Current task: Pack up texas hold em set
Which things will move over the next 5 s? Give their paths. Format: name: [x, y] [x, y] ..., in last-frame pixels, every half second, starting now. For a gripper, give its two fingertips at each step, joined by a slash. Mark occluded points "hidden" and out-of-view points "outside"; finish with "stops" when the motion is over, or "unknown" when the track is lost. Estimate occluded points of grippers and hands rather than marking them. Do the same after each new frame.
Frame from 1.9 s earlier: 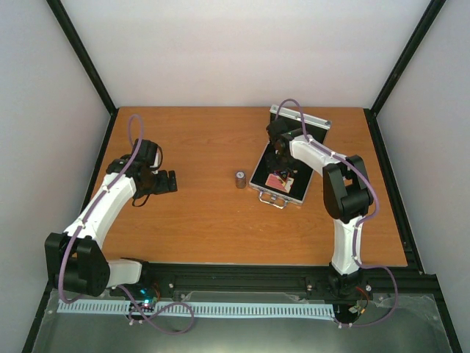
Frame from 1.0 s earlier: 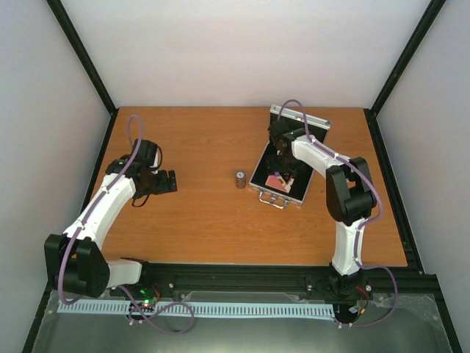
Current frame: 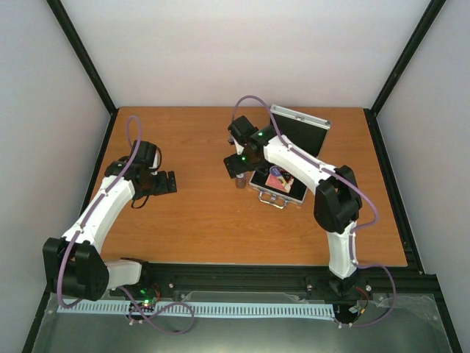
robot's right gripper: [230, 173]/[252, 166] [230, 178]/[250, 170] [232, 184]/[250, 175] [233, 182]/[247, 175] [235, 182]/[244, 177] [239, 176]/[248, 171] [269, 173]/[280, 168] [299, 171]/[310, 168] [299, 164]/[310, 161] [299, 166]/[309, 164] [298, 171]/[313, 168]

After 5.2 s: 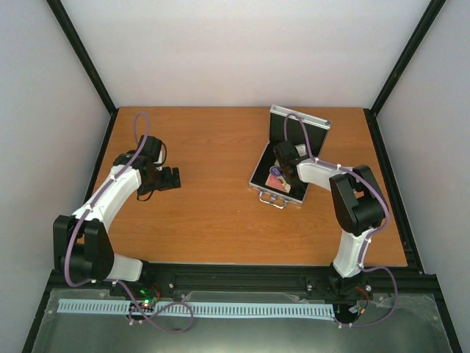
aluminium poker case: [289, 156] [289, 156] [289, 156] [289, 156] [289, 156] [289, 156] [288, 160] [284, 170] stops
robot's left gripper: [152, 188]/[178, 183] [151, 187]/[178, 182] [152, 186]/[178, 180] [154, 184]/[180, 177] [155, 184]/[181, 177] [156, 184]/[181, 177] [156, 184]/[181, 177] [157, 183]/[182, 176] [158, 183]/[183, 176] [205, 156]/[229, 152] [232, 159]/[256, 158]
robot's right gripper: [299, 175]/[317, 171] [290, 174]/[310, 171] [282, 163]/[303, 162] [304, 112]/[330, 123] [327, 110]/[348, 124] [319, 117]/[337, 131] [317, 126]/[333, 140] [315, 155]/[332, 168] [315, 165]/[332, 179] [285, 194]/[302, 203] [275, 198]/[291, 206]

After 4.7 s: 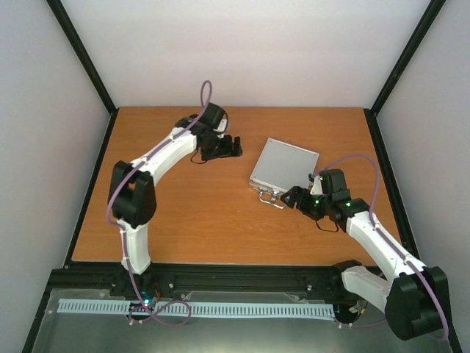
robot's left gripper: [219, 157]/[242, 153] [234, 159]/[258, 158] [241, 161]/[264, 160] [246, 165]/[269, 165] [243, 173]/[266, 174] [241, 175]/[264, 176] stops
robot's right gripper: [281, 197]/[298, 206] [271, 199]/[288, 207] [264, 197]/[281, 203] [260, 196]/[277, 202] [258, 197]/[276, 202] [258, 196]/[277, 201] [256, 194]/[275, 200] [254, 193]/[271, 201] [255, 190]/[269, 201] [256, 186]/[268, 198] [265, 180]/[276, 193]

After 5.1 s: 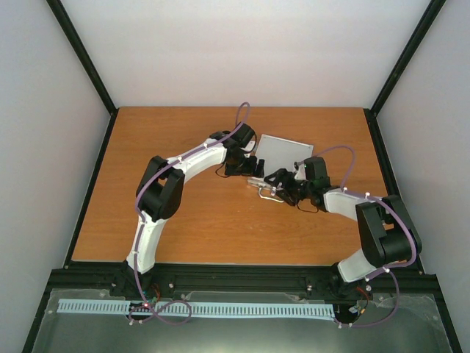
robot's right gripper: [265, 179]/[276, 192] [265, 171]/[275, 186] [267, 167]/[279, 181] [278, 186]/[279, 186] [277, 200]/[277, 200] [274, 194]/[275, 194] [273, 195]/[273, 196] [278, 193]/[279, 193] [277, 191]/[278, 192] [278, 195]/[278, 195] [269, 198]/[269, 198]

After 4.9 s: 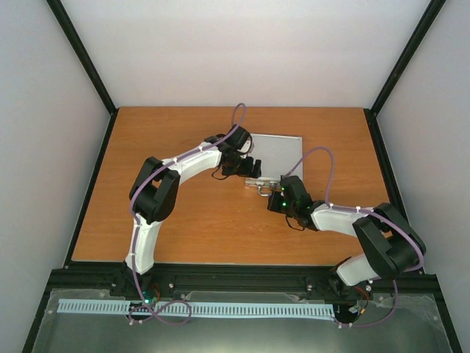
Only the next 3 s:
robot's left gripper: [237, 175]/[260, 177] [237, 175]/[260, 177] [238, 176]/[260, 178] [238, 176]/[260, 178] [239, 176]/[261, 177] [237, 174]/[260, 176] [231, 155]/[255, 161]
robot's right gripper: [269, 199]/[270, 199] [268, 195]/[269, 195] [267, 191]/[268, 191] [268, 190]/[268, 190] [270, 183]/[270, 183] [271, 188]/[295, 189] [280, 183]/[307, 184]

